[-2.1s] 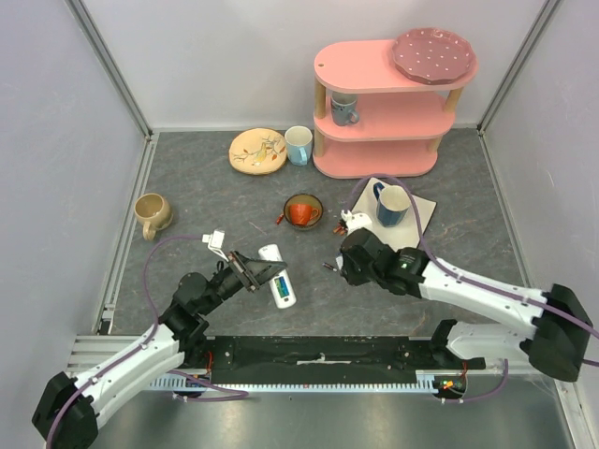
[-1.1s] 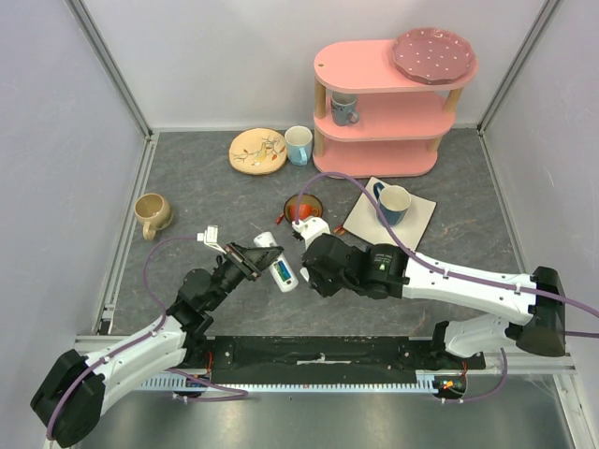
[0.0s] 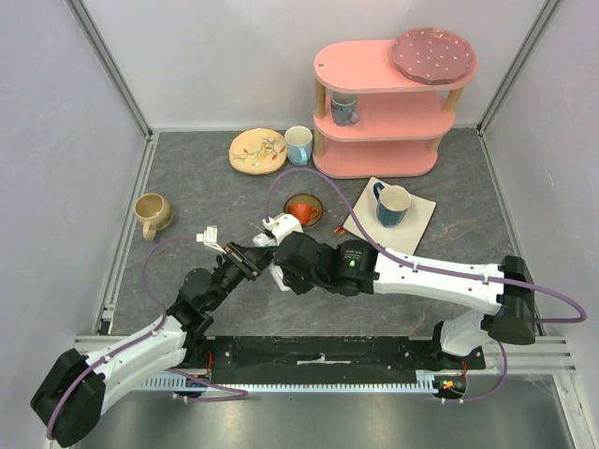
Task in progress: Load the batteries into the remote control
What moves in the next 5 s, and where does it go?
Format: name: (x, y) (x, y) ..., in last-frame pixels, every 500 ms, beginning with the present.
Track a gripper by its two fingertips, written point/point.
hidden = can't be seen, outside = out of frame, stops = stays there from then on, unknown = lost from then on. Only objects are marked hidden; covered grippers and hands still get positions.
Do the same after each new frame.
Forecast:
robot's left gripper: (279, 247)/(280, 246) (279, 247)/(280, 246) (279, 248)/(280, 247) (279, 249)/(280, 248) (279, 250)/(280, 248) (279, 249)/(280, 248) (279, 249)/(280, 248) (279, 249)/(280, 248) (279, 249)/(280, 248) (280, 250)/(281, 248) (289, 258)/(290, 257)
robot's right gripper: (289, 278)/(291, 276) (286, 273)/(289, 271) (287, 274)/(289, 272) (286, 274)/(288, 272) (285, 275)/(290, 271) (283, 276)/(293, 269) (282, 277)/(297, 267) (282, 278)/(299, 265) (280, 280)/(298, 266) (278, 269)/(300, 255) (302, 267)/(321, 257)

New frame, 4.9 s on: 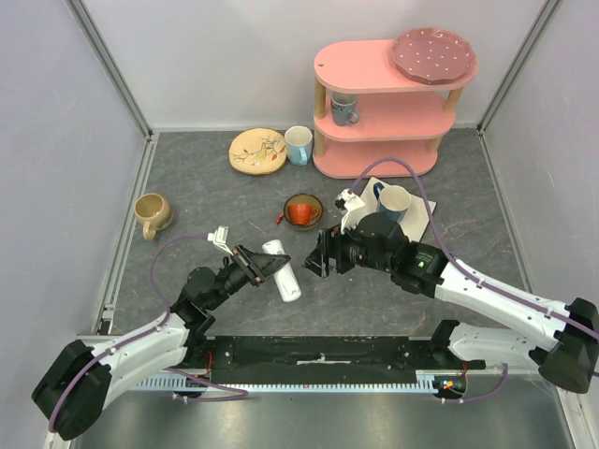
white remote control: (282, 270) (286, 274) (287, 273) (287, 272) (287, 272) (287, 273) (287, 273) (287, 273) (290, 276) (330, 249) hidden
robot's left gripper: (288, 257)/(289, 256) (294, 261)/(294, 260) (295, 260)/(295, 259) (295, 259)/(295, 258) (295, 259)/(295, 258) (295, 259)/(295, 259) (296, 260)/(296, 259) (295, 260)/(295, 259) (294, 260)/(294, 259) (275, 248)/(285, 237) (256, 269)/(273, 257)
robot's right gripper: (302, 263)/(321, 253) (302, 280)/(314, 269) (295, 288)/(305, 278) (292, 289)/(300, 281) (289, 287)/(295, 281) (286, 287)/(290, 284) (284, 287)/(289, 285) (281, 283)/(285, 281) (283, 285)/(285, 284) (320, 258)/(326, 256) (352, 269)/(357, 265)

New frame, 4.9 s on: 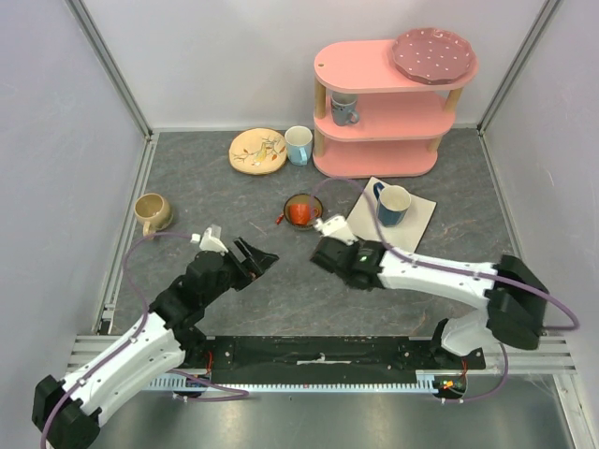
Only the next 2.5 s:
robot's left gripper: (259, 268)/(275, 256) (241, 286)/(256, 273) (240, 292)/(256, 278) (240, 293)/(256, 278) (240, 292)/(257, 277) (238, 285)/(265, 274)
robot's right gripper: (356, 267)/(362, 264) (317, 272)/(321, 267) (316, 282)/(320, 277) (310, 289)/(319, 278) (304, 281)/(324, 264) (366, 265)/(394, 261)

